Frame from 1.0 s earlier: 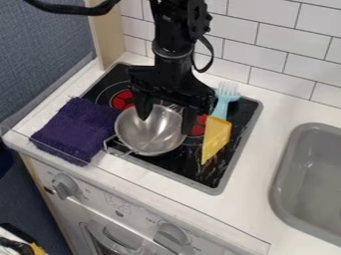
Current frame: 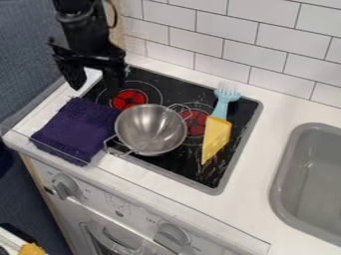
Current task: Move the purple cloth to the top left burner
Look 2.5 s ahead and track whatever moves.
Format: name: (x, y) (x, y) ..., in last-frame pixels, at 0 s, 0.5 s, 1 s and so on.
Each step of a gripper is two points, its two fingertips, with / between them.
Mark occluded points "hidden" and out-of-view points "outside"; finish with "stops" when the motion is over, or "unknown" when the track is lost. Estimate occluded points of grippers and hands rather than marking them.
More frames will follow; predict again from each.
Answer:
purple cloth: (78, 130) (78, 130) (78, 130) (102, 104) (138, 83) (147, 84)
black robot gripper: (77, 90)/(113, 96) (69, 108)/(99, 117) (68, 124)/(97, 135) (90, 98)/(119, 103) (127, 79)/(155, 86) (135, 82)/(164, 87)

